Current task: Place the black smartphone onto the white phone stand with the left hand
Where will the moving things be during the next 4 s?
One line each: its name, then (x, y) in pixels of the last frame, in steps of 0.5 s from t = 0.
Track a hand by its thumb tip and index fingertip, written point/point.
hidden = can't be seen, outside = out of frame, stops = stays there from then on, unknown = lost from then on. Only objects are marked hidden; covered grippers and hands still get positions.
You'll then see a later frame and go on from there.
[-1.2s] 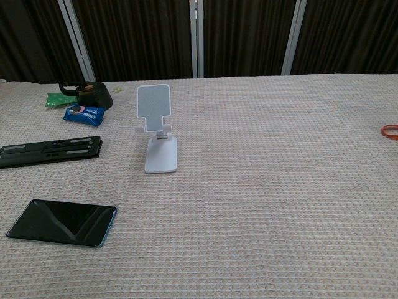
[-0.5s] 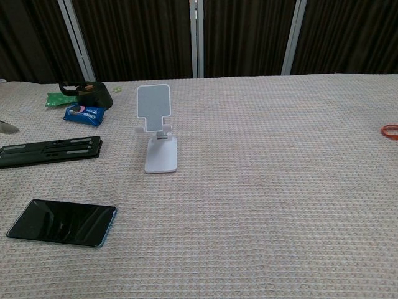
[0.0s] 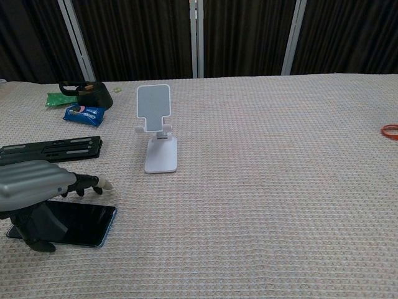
black smartphone: (63, 223) (52, 222) (67, 160) (111, 96) (138, 73) (141, 74) (138, 79) (143, 85) (152, 89)
left robot hand: (53, 249)/(111, 187) (49, 245)/(91, 199) (60, 184)/(103, 138) (87, 111)/(148, 92) (120, 84)/(173, 85) (122, 87)/(174, 94) (119, 91)/(171, 101) (122, 93)/(180, 104) (129, 90)/(197, 104)

